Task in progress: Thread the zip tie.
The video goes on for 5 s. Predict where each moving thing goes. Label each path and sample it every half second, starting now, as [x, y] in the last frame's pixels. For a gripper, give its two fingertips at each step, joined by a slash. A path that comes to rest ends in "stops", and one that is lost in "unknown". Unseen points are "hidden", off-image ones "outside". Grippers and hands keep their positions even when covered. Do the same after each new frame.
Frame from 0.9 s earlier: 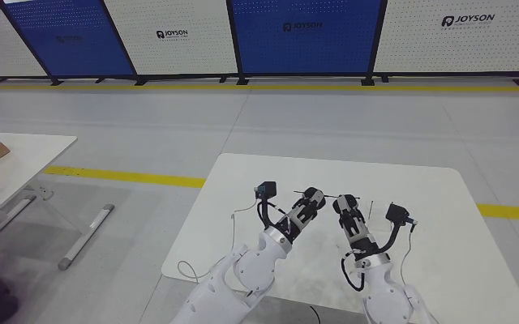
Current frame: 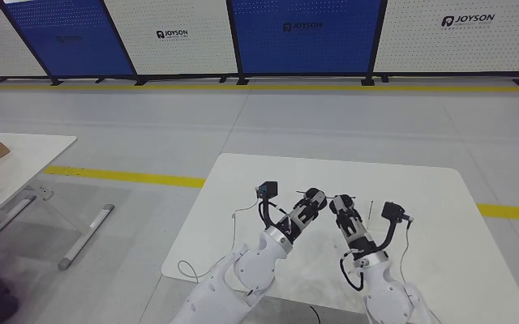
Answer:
robot's right gripper: [334, 196]/[334, 196] [334, 193]/[345, 199] [357, 197]/[371, 209] [357, 195]/[398, 204] [357, 195]/[400, 197] [346, 206]/[386, 194] [336, 206]/[373, 194] [333, 205]/[367, 194] [328, 203]/[348, 196] [326, 203]/[343, 196] [327, 202]/[341, 196]

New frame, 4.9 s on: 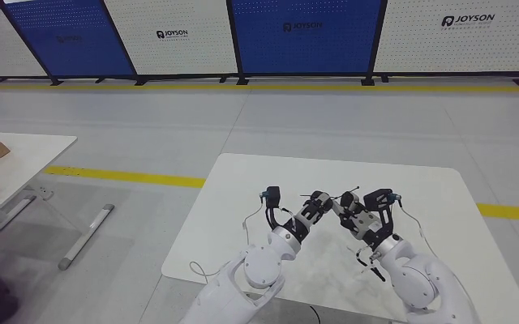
robot's right gripper: [327, 202]/[342, 196] [326, 203]/[339, 197] [332, 200]/[334, 200] [334, 202]/[334, 201] [333, 203]/[334, 203] [332, 202]/[336, 200] [332, 202]/[332, 202] [331, 202]/[331, 202] [330, 202]/[334, 200] [332, 202]/[332, 202] [330, 204]/[331, 204]

